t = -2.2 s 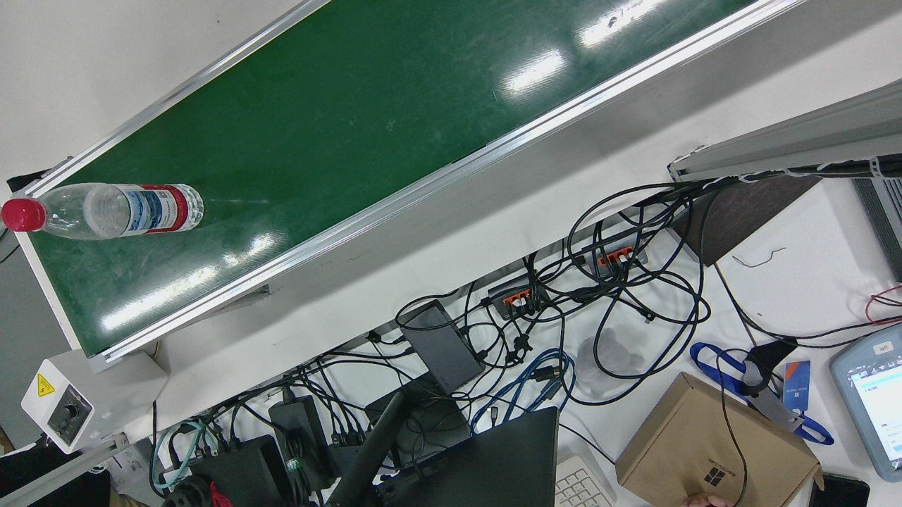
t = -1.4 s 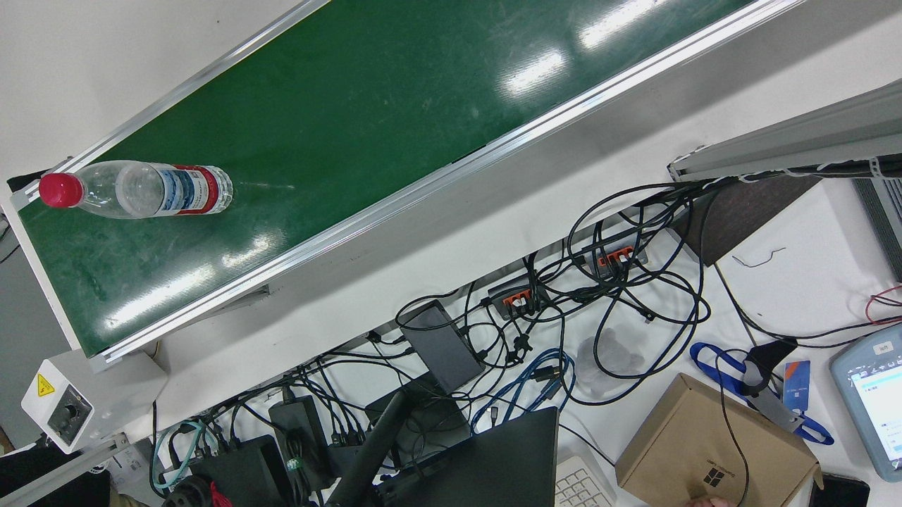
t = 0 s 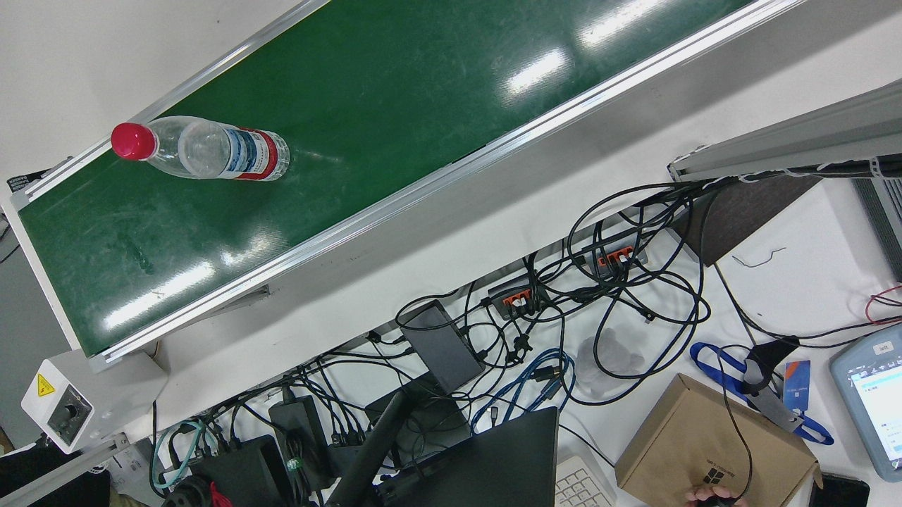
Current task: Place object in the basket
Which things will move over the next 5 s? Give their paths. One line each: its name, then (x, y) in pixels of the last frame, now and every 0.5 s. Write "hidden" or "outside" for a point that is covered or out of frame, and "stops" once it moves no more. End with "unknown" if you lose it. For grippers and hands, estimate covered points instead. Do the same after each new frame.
clear plastic water bottle with red cap: (207, 149) (231, 134) (254, 119) (279, 104) (307, 87) (335, 70) (363, 53) (392, 39) (422, 24) (453, 15) (485, 9)

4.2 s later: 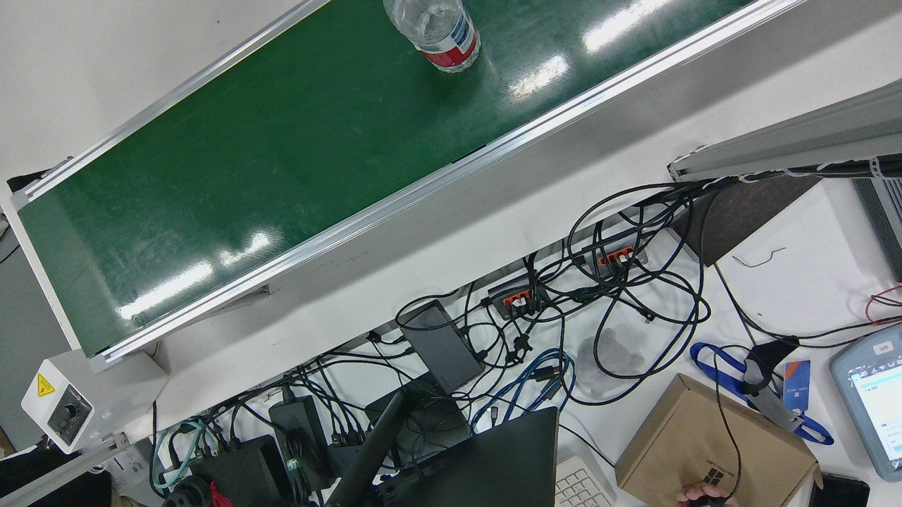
clear plastic water bottle with red cap: (434, 18) (466, 12) (498, 6) (528, 2) (555, 1) (571, 0) hidden hidden hidden hidden hidden

